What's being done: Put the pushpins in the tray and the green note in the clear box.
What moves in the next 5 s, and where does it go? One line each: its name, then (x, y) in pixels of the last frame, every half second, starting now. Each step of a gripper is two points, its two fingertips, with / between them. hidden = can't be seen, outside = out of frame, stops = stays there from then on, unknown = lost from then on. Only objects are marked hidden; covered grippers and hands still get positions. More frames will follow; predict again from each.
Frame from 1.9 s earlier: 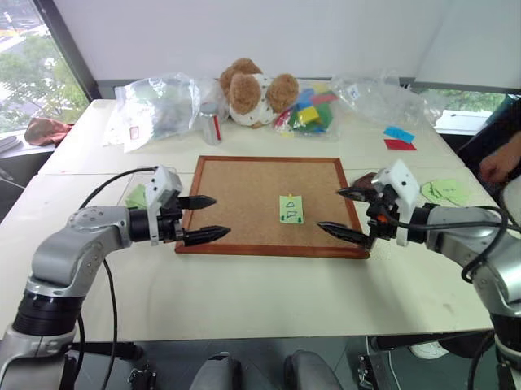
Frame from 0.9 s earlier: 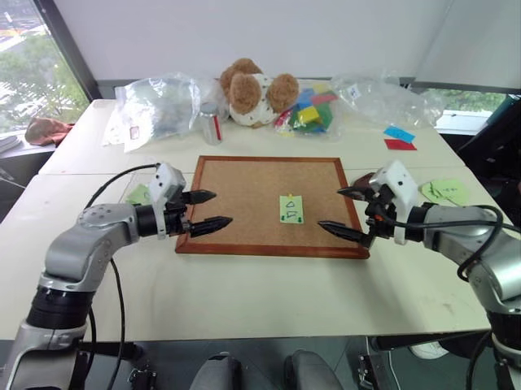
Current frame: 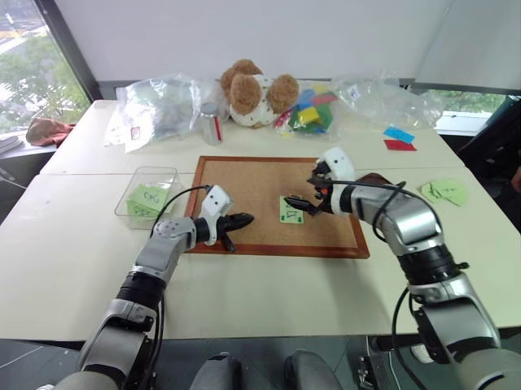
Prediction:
yellow pushpin: (290, 195) (286, 196) (286, 192) hidden hidden hidden hidden hidden hidden (375, 176) hidden
right gripper: (307, 180)/(284, 199) (294, 191)/(281, 200) (288, 189)/(283, 191) (343, 160)/(340, 161) (368, 179)/(365, 181) (376, 180)/(361, 184) (370, 156)/(348, 167) (307, 206)/(301, 210) (341, 189)/(336, 193) (374, 173)/(370, 176) (370, 185)/(365, 188)

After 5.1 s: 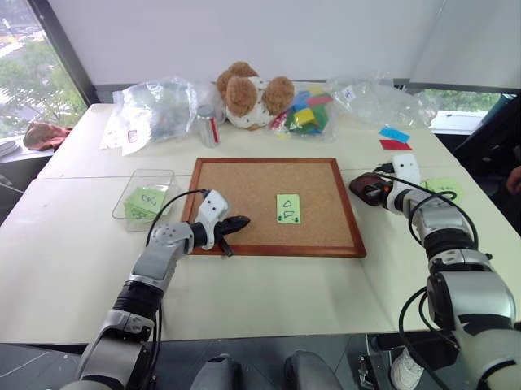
yellow pushpin: hidden (361, 179) hidden (362, 192) hidden (362, 192) hidden hidden (363, 192) stops
green pushpin: (296, 219) (298, 220) (298, 220) (298, 220) (298, 220) (298, 220) hidden hidden hidden hidden (379, 184)
right gripper: (369, 186)/(364, 189) (375, 171)/(355, 175) (376, 175)/(354, 188) (378, 154)/(350, 170) (328, 192)/(308, 208) (303, 211)/(289, 224) (309, 197)/(304, 202) (331, 167)/(328, 169) (367, 161)/(356, 164) (382, 167)/(362, 170) (355, 164)/(334, 173)

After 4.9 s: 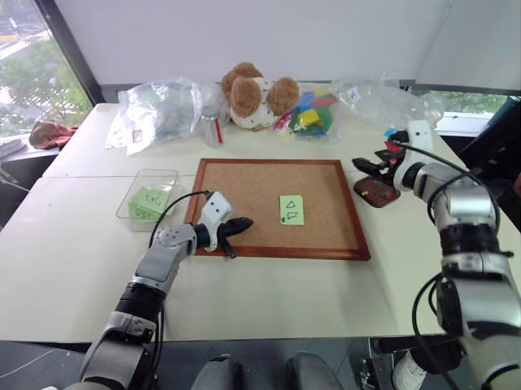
green note with drawn shapes: (291, 210) (291, 210) (291, 210) (291, 210) (295, 189) (291, 187) (284, 190) (278, 193) (270, 199) (257, 186) (253, 182)
left gripper: (253, 220)/(254, 223) (253, 220)/(254, 223) (252, 220)/(253, 223) (252, 220)/(253, 223) (253, 220)/(254, 222) (267, 210)/(266, 213) (284, 197)/(280, 202) (291, 194)/(288, 197) (278, 196)/(276, 198) (266, 180)/(264, 183) (262, 176)/(261, 179)
right gripper: (374, 152)/(352, 160) (296, 201)/(281, 213) (289, 210)/(277, 220) (284, 215)/(279, 219) (286, 198)/(283, 201) (282, 199)/(279, 202) (277, 206)/(274, 209) (274, 208)/(272, 212) (276, 194)/(274, 197) (348, 169)/(345, 172) (384, 182)/(381, 184)

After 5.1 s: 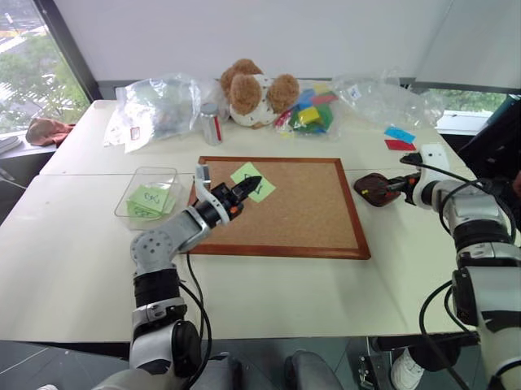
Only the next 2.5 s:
green note with drawn shapes: (253, 182) (253, 185) (251, 188) (227, 168) (174, 159) (146, 182)
left gripper: (262, 176)/(260, 179) (262, 179)/(260, 182) (261, 183)/(259, 185) (234, 161)/(233, 164) (179, 152)/(181, 158) (153, 175)/(155, 186)
right gripper: (388, 186)/(386, 188) (391, 177)/(377, 183) (395, 162)/(369, 173) (340, 168)/(320, 192) (298, 185)/(285, 219) (290, 187)/(278, 223)

